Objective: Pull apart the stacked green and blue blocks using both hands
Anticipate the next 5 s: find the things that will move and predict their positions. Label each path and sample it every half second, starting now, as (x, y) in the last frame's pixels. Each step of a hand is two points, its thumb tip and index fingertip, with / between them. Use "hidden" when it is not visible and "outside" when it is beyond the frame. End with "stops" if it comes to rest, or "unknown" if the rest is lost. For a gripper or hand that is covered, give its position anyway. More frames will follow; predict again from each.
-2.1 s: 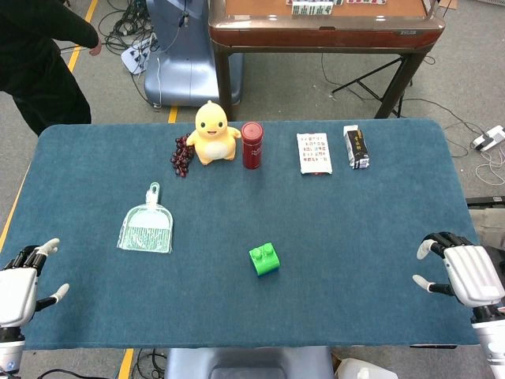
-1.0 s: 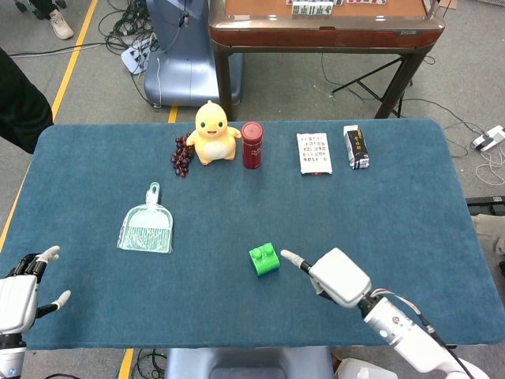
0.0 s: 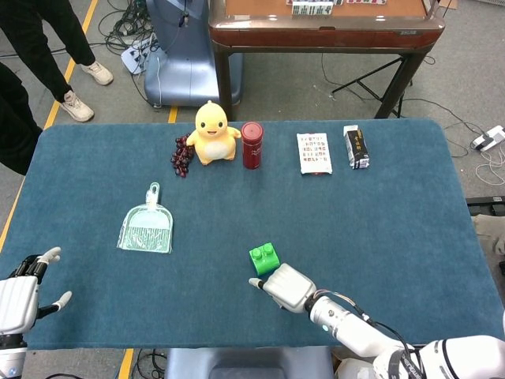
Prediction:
green block: (264, 258) (264, 257) (271, 253) (279, 246) (283, 240) stops
blue block: (265, 265) hidden (270, 259) (279, 253) (283, 248) stops
right robot hand: (273, 297)/(250, 280) (271, 291)/(249, 273) (284, 287)/(264, 270) (302, 279)/(283, 261) (311, 268)/(294, 250) (315, 258)/(298, 241) (309, 248)/(289, 228) (298, 251)/(273, 218) (304, 264)/(275, 214) (299, 260)/(272, 214) (296, 258)/(275, 223)
human hand on the right: outside outside (39, 32)/(35, 37) (20, 36)/(18, 48) (77, 56)/(76, 68) (152, 51)/(148, 59) (185, 51)/(181, 59) (197, 56)/(193, 65) (198, 57)/(195, 66) stops

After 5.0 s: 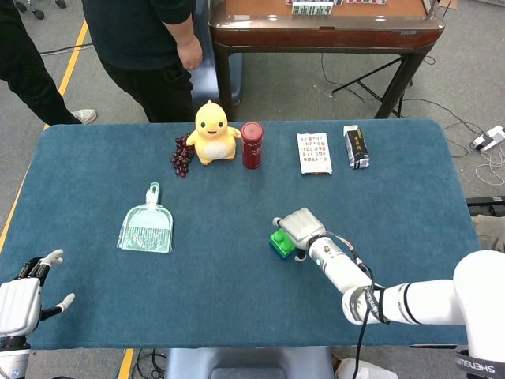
green block: (284, 242) (284, 242) (286, 243) (290, 237) (298, 218) (297, 200) (278, 195) (257, 199) (246, 206) (240, 210) (240, 213)
blue block: (284, 247) (284, 247) (285, 249) (287, 242) (291, 223) (287, 204) (267, 199) (246, 204) (235, 211) (230, 216) (229, 220)
left robot hand: (73, 295)/(62, 251) (74, 295)/(62, 252) (75, 296)/(63, 253) (76, 290)/(64, 246) (90, 264)/(79, 217) (128, 233)/(120, 183) (177, 228)/(175, 176) (211, 232)/(213, 182) (223, 236)/(225, 190) (227, 235)/(229, 196) (229, 238)/(230, 199)
right robot hand: (296, 258)/(275, 223) (297, 256)/(279, 225) (297, 255)/(282, 228) (300, 249)/(286, 220) (307, 232)/(296, 201) (307, 216)/(298, 182) (287, 212)/(280, 176) (265, 217)/(259, 181) (254, 223)/(249, 187) (248, 227)/(243, 191) (248, 229)/(242, 194)
human hand on the right: (201, 57)/(197, 66) (202, 58)/(197, 67) (202, 57)/(197, 66) (202, 57)/(197, 66) (202, 57)/(197, 67) (201, 58)/(196, 68) (203, 57)/(198, 67) (218, 60)/(213, 70) (207, 58)/(204, 70) (175, 52)/(175, 66) (198, 62)/(202, 69)
human hand on the left: outside outside outside outside outside outside outside outside outside (74, 39)/(78, 52) (100, 65)/(98, 73)

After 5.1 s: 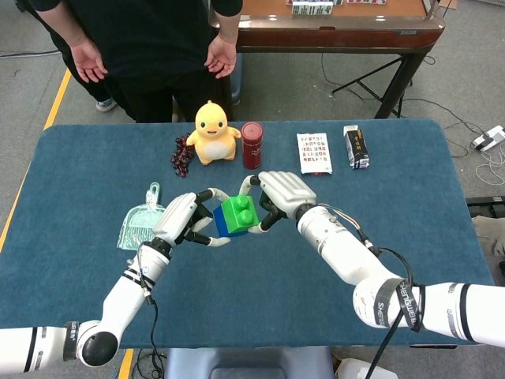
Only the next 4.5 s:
green block: (240, 213) (238, 213) (238, 213) (239, 213) (250, 211) (283, 219) (307, 239) (322, 264) (335, 270) (335, 270)
blue block: (230, 220) (229, 219) (229, 220) (227, 221) (224, 225) (226, 230) (225, 247) (235, 274) (251, 277) (247, 274)
left robot hand: (229, 239)/(230, 200) (229, 237)/(230, 198) (227, 238)/(227, 199) (225, 239)/(224, 202) (223, 242)/(224, 208) (223, 246)/(226, 212) (220, 246)/(223, 208) (189, 241)/(187, 193) (113, 249)/(100, 197) (41, 272)/(17, 220)
right robot hand: (249, 230)/(242, 194) (246, 230)/(240, 194) (245, 231)/(240, 194) (246, 230)/(241, 194) (257, 228)/(253, 192) (288, 234)/(285, 203) (310, 238)/(306, 200) (325, 238)/(319, 189) (361, 246)/(356, 202) (398, 261)/(397, 212)
human hand on the right: (205, 65)/(210, 70) (229, 52)/(234, 60) (228, 47)/(233, 56) (216, 48)/(221, 56) (170, 51)/(176, 60) (152, 41)/(160, 50) (143, 36)/(152, 45) outside outside outside
human hand on the left: (107, 72)/(103, 78) (125, 65)/(123, 72) (122, 60)/(121, 69) (91, 56)/(89, 65) (15, 41)/(10, 51) outside outside (53, 29)/(50, 40) (22, 16)/(19, 27) outside

